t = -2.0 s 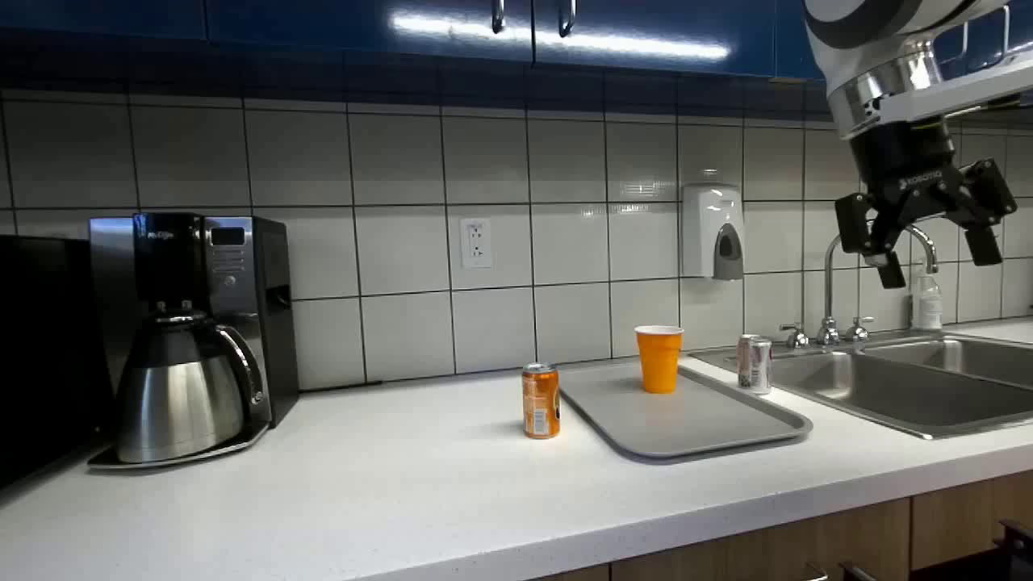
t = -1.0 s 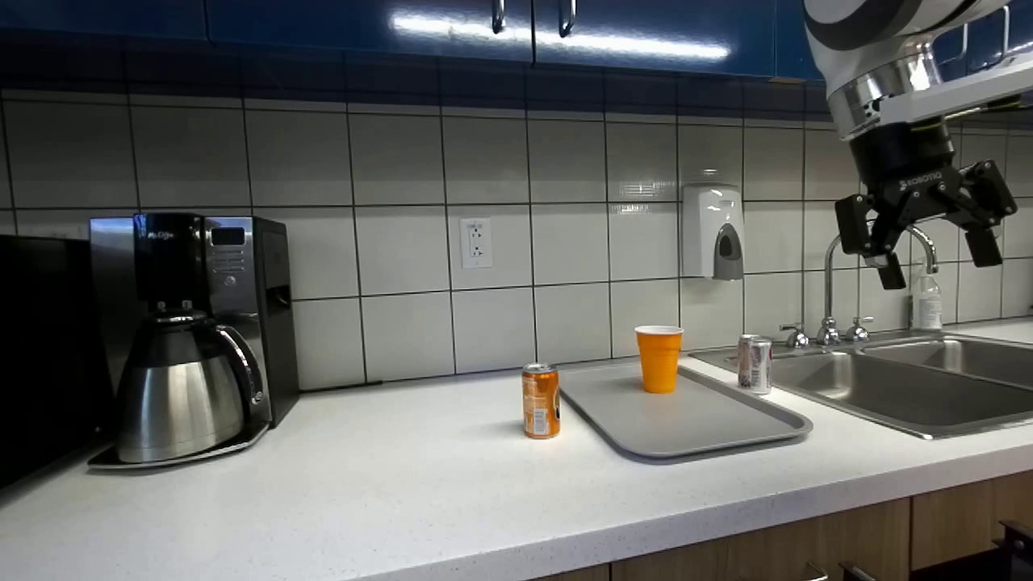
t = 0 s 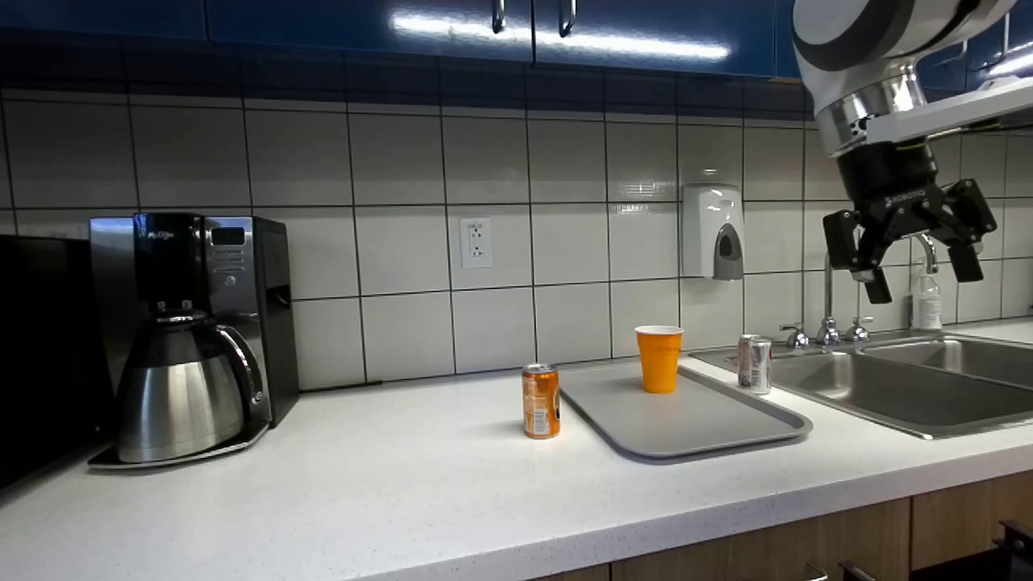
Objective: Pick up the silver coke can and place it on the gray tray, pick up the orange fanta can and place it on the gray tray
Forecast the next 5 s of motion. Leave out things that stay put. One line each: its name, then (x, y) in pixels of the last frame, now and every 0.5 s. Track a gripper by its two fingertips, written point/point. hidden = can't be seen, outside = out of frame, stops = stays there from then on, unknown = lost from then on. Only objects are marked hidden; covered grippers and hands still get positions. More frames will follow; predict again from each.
gripper: (964, 280)/(886, 301) (926, 307)/(856, 326) (883, 313)/(822, 331) (842, 302)/(789, 317) (803, 298)/(758, 312) (800, 288)/(760, 301) (798, 300)/(760, 311) (785, 314)/(750, 324) (779, 319)/(746, 328) (777, 330)/(744, 339) (779, 338)/(746, 348)

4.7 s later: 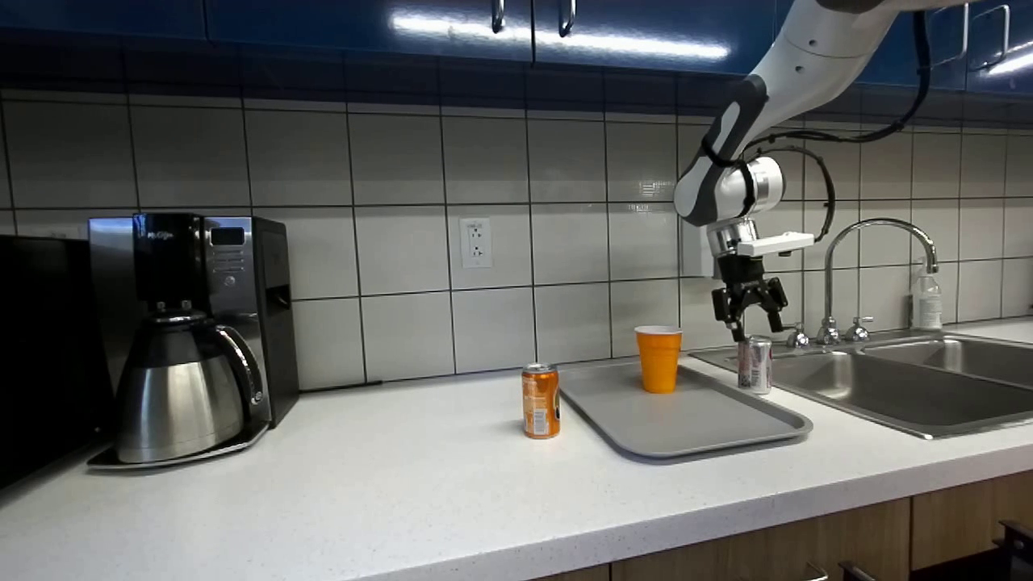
silver coke can: (754, 365) (754, 365) (754, 365) (754, 365) (754, 365) (754, 365) (756, 365) (757, 358) (759, 344) (751, 352) (739, 361)
gripper: (777, 332)/(744, 342) (779, 338)/(746, 348) (779, 338)/(746, 348) (777, 341)/(745, 351) (777, 349)/(745, 360) (780, 355)/(749, 366) (775, 361)/(755, 369) (774, 361)/(755, 368) (776, 340)/(757, 347) (774, 347)/(757, 355) (754, 356)/(740, 366)

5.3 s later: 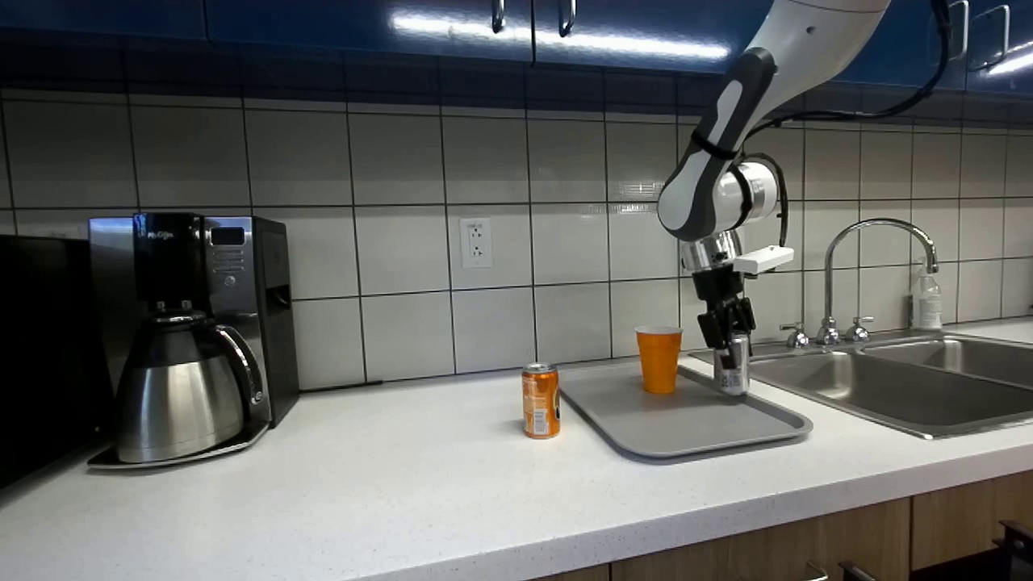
gripper: (746, 358)/(733, 368) (736, 364)/(724, 375) (739, 364)/(725, 376) (741, 348)/(724, 363) (747, 326)/(729, 340) (739, 336)/(719, 346) (713, 339)/(692, 351) (671, 354)/(635, 367) (639, 360)/(593, 377) (597, 367)/(541, 382) (579, 368)/(524, 381)

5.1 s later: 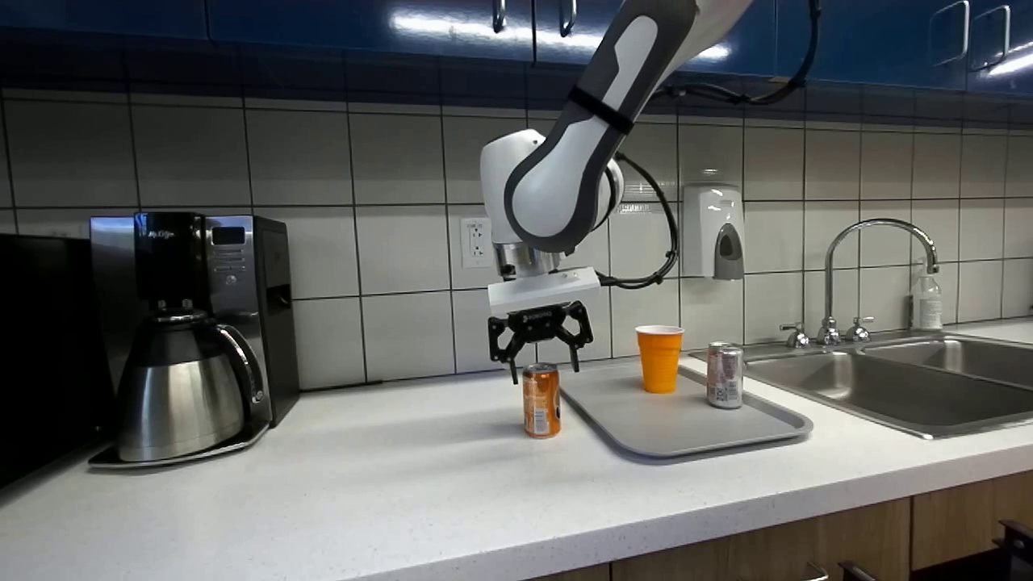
gripper: (573, 368)/(519, 381) (563, 371)/(509, 385) (561, 372)/(509, 385) (566, 376)/(514, 390) (569, 379)/(516, 392) (568, 390)/(517, 402) stops

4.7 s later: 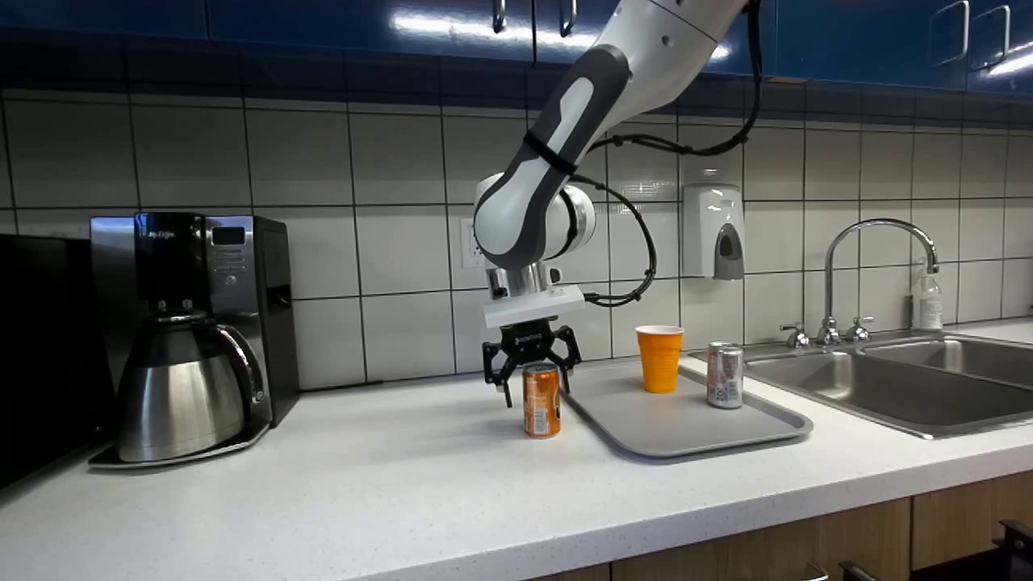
orange fanta can: (541, 400) (538, 400) (534, 400) (529, 400) (531, 382) (537, 359) (571, 342) (615, 337) (641, 354) (648, 375) (643, 385)
gripper: (564, 391)/(513, 404) (563, 396)/(517, 408) (557, 398)/(521, 408) (552, 399)/(515, 408) (543, 386)/(505, 395) (556, 359)/(519, 366) (593, 342)/(555, 349) (636, 337)/(598, 344) (665, 353)/(627, 359) (669, 378)/(631, 385) (663, 386)/(625, 392)

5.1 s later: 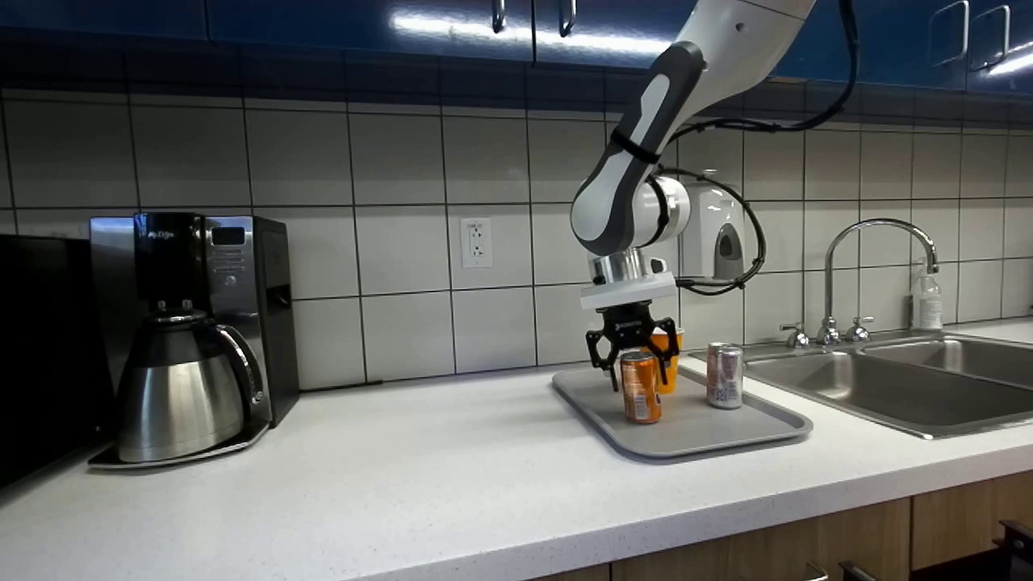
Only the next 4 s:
gripper: (663, 383)/(619, 390) (660, 374)/(609, 382) (647, 355)/(596, 362) (645, 334)/(594, 340) (653, 325)/(601, 332) (663, 322)/(609, 332) (677, 333)/(619, 342) stops

